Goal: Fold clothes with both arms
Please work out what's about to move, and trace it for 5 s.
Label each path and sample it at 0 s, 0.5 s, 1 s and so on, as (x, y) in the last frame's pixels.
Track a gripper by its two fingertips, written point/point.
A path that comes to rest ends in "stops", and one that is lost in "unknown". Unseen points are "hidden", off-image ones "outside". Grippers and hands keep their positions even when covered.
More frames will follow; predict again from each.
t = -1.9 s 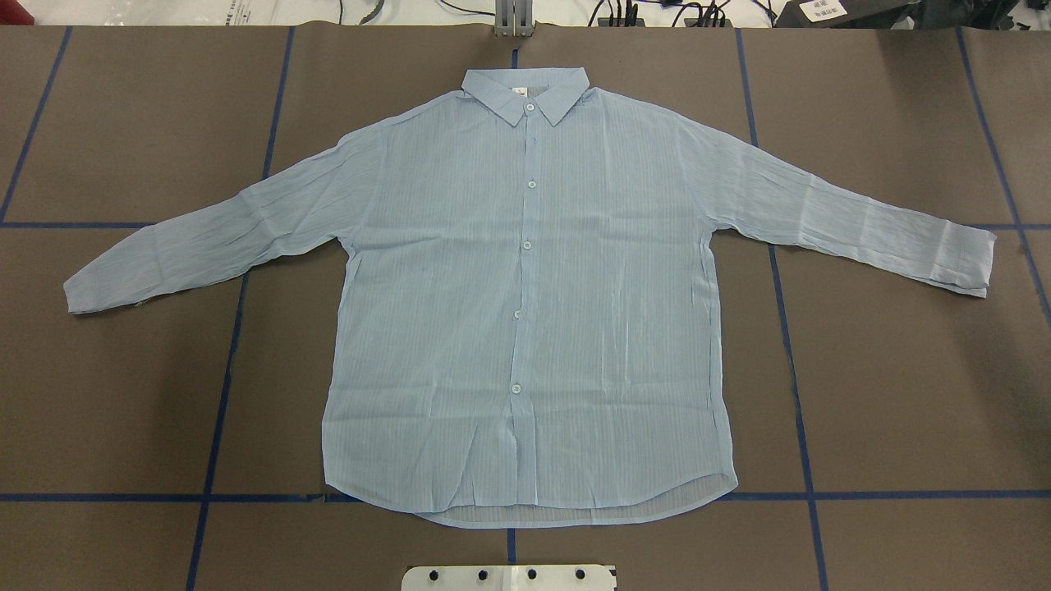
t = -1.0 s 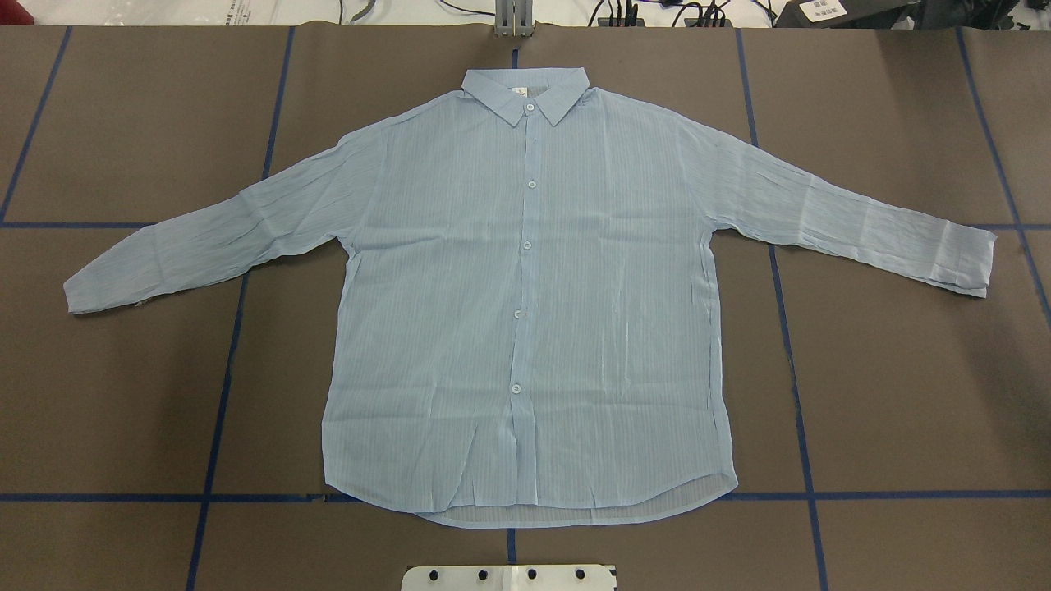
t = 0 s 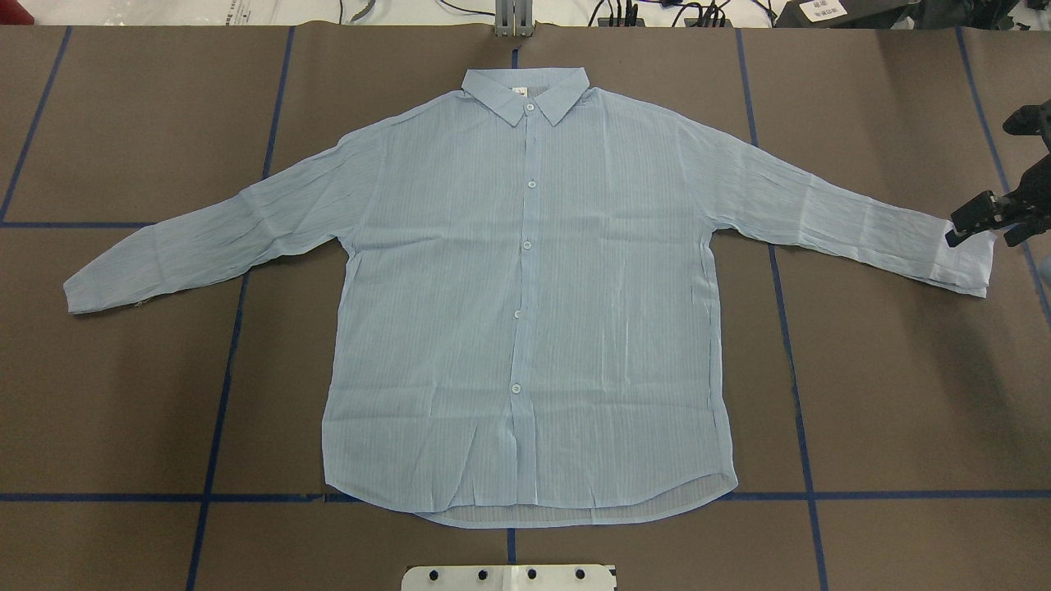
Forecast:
light blue shirt: (529, 292) (529, 292) (529, 292) (529, 292) (529, 292) (529, 292) (524, 292) (515, 293) (502, 295) (495, 299) (493, 300)
robot's right gripper: (951, 241)/(1005, 240) (954, 233)/(1000, 237) (959, 224)/(1005, 227) (966, 228)/(1009, 232) (977, 236)/(999, 238) (976, 223)/(977, 223) (942, 200)/(942, 201) (825, 173)/(826, 173) (658, 139)/(659, 140) (506, 130)/(507, 131) (436, 142)/(437, 143)

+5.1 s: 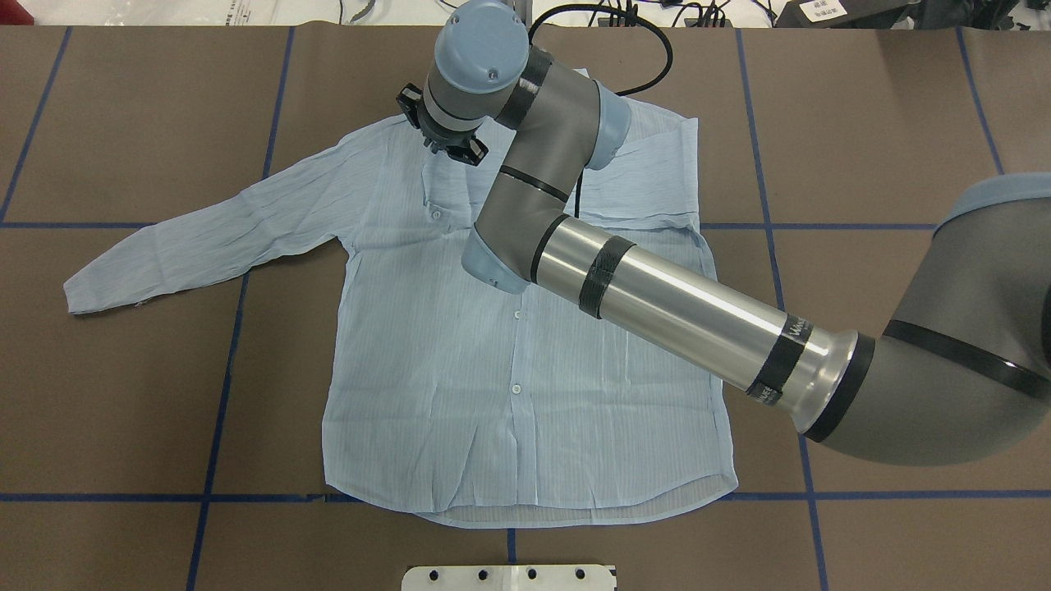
light blue shirt: (493, 300) (493, 300) (493, 300) (493, 300) (493, 300) (493, 300) (498, 300) (510, 302) (523, 305) stops
robot's left gripper: outside outside outside/(36, 239) (52, 270)/(98, 270) (66, 282)/(106, 281) (87, 285)/(94, 284) (119, 269)/(120, 269) (244, 175)/(245, 175) (471, 137)/(472, 136) (579, 165)/(597, 152) (595, 173)/(649, 132)
robot's right gripper: (430, 144)/(435, 148) (384, 140)/(425, 174) (392, 131)/(442, 174) (419, 124)/(469, 167) (424, 122)/(474, 165) (425, 123)/(475, 166) (443, 124)/(492, 167) (597, 112)/(647, 149) (756, 89)/(808, 119) (783, 97)/(836, 126) (774, 110)/(826, 139)

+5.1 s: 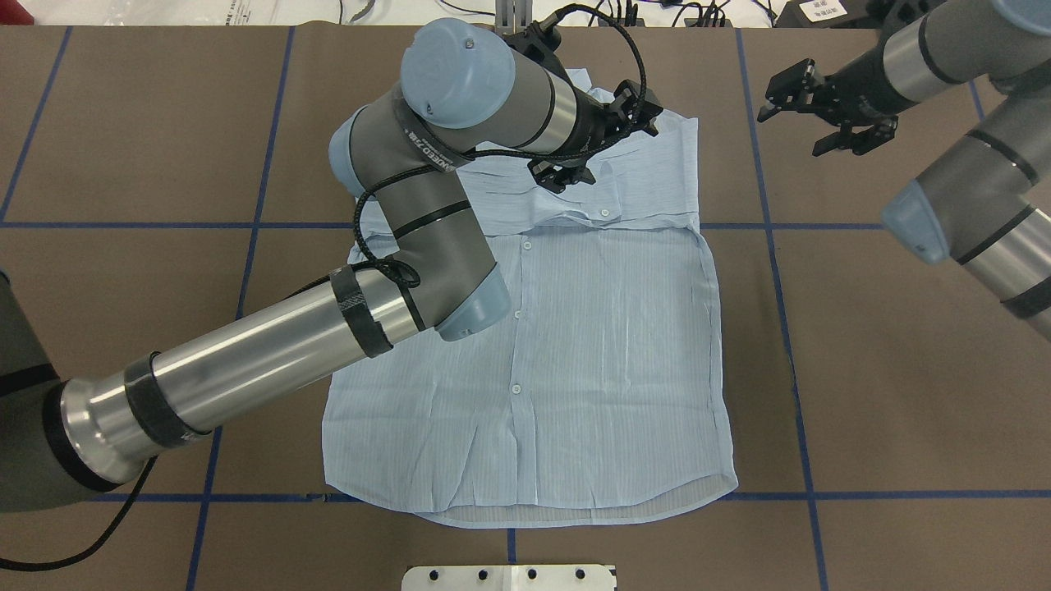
robot's left gripper: (592, 174)/(649, 131) (506, 200)/(561, 161) (414, 199)/(467, 175) (384, 205)/(436, 182) (383, 209)/(435, 186) (384, 209)/(436, 187) (384, 208)/(436, 186) (380, 220)/(431, 191) (332, 366)/(386, 338) (303, 466)/(358, 441) (302, 478)/(353, 456)
robot's right gripper: (758, 120)/(809, 151) (676, 206)/(726, 239) (665, 311)/(712, 352) (678, 370)/(733, 409) (679, 425)/(732, 461) (692, 447)/(742, 481) (702, 451)/(739, 477) (727, 461)/(727, 462) stops

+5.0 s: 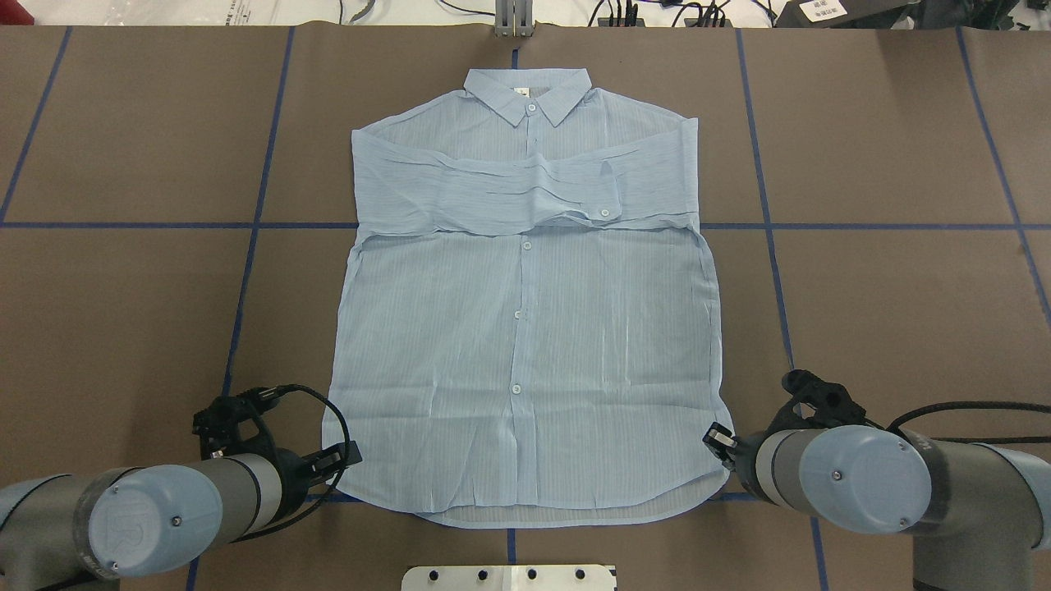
light blue shirt: (529, 309) (529, 309) (529, 309) (532, 313) (537, 339) (543, 373) (545, 378) (549, 371) (541, 300) (537, 287) (537, 284)
robot's left gripper: (301, 478)/(353, 455) (317, 479)/(355, 462) (343, 484)/(344, 484) (351, 485)/(351, 485) (347, 496)/(347, 496) (339, 513)/(339, 513) (331, 541)/(332, 540) (321, 439)/(321, 439) (327, 310)/(327, 309) (354, 234)/(354, 234) (370, 201)/(371, 201)
robot's right gripper: (730, 460)/(730, 460) (729, 461)/(730, 461) (728, 460)/(728, 461) (727, 459)/(728, 459) (761, 490)/(762, 491) (796, 529)/(797, 530) (809, 538)/(810, 538) (824, 390)/(824, 391) (772, 259)/(773, 259) (728, 222)/(729, 223) (703, 205)/(703, 206)

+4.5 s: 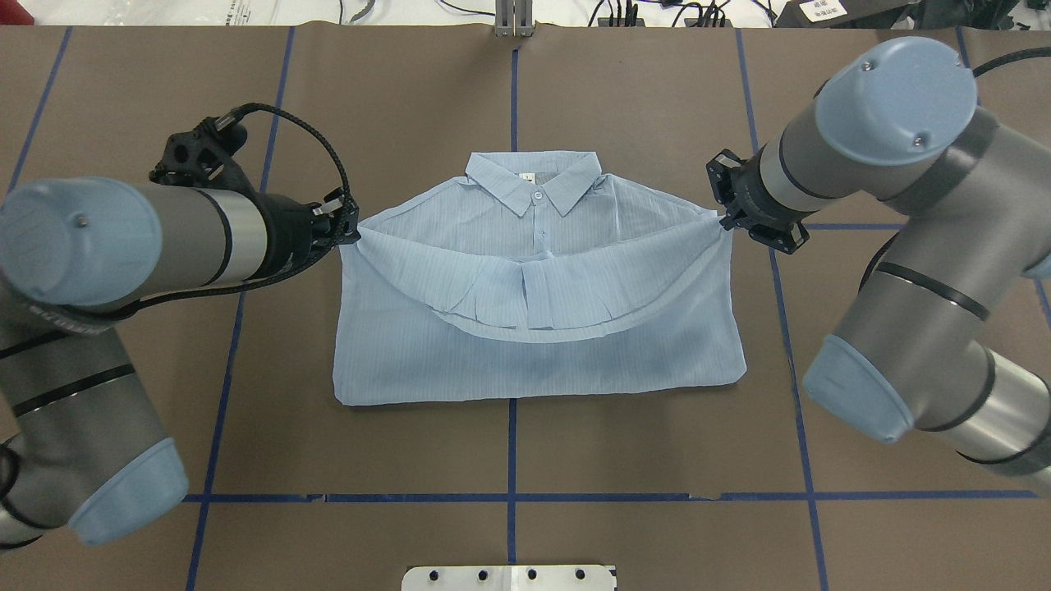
robot's left gripper: (355, 232)/(355, 232) (370, 201)/(371, 200) (363, 188)/(364, 187) (360, 188)/(360, 188) (353, 182)/(367, 174) (323, 183)/(371, 158) (321, 182)/(369, 156) (309, 183)/(358, 156) stops
robot's right gripper: (727, 222)/(727, 222) (703, 205)/(703, 205) (708, 193)/(708, 193) (701, 183)/(701, 183) (685, 169)/(708, 192) (700, 207)/(745, 251) (700, 282)/(746, 326) (701, 319)/(746, 361) (704, 337)/(724, 358) (712, 350)/(712, 351) (721, 400)/(722, 400)

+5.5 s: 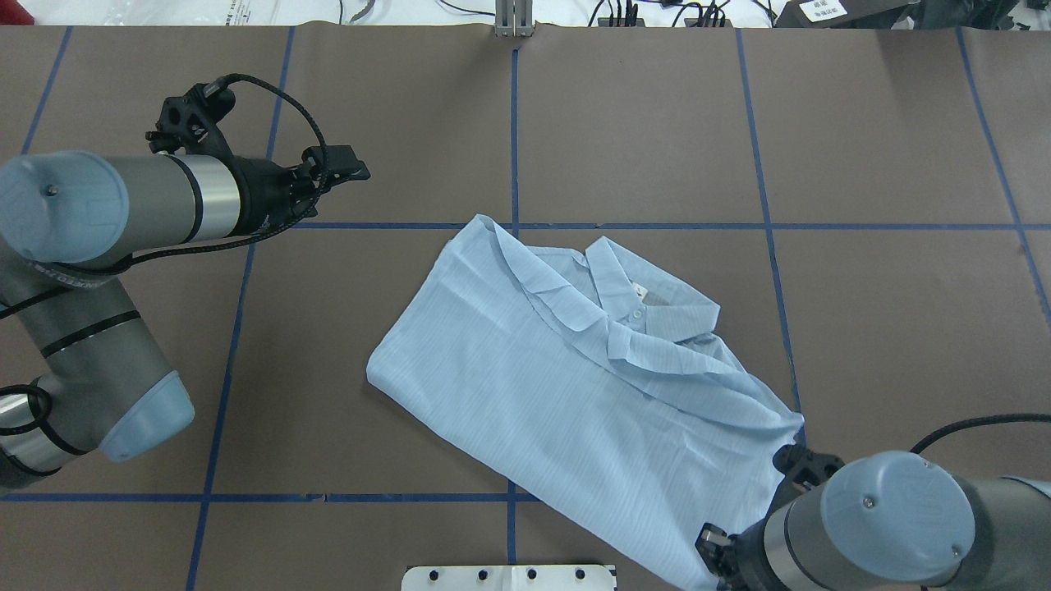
light blue shirt: (596, 394) (604, 425) (604, 425) (604, 425) (604, 425) (602, 423) (587, 409) (525, 350) (496, 315) stops
robot's left gripper: (316, 205)/(365, 172) (327, 280)/(375, 245) (352, 367)/(403, 330) (364, 394)/(416, 359) (374, 406)/(419, 378) (381, 401)/(410, 383) (378, 343)/(379, 343) (392, 170)/(392, 169) (410, 122)/(424, 116) (346, 171)/(390, 151) (330, 180)/(375, 159)
robot's right gripper: (724, 574)/(724, 575) outside (694, 406)/(752, 463) (707, 330)/(764, 381) (712, 326)/(769, 374) (713, 327)/(769, 374) (717, 327)/(772, 373) (709, 317)/(763, 364) (672, 301)/(726, 348) (587, 342)/(645, 379) (549, 412)/(615, 407)

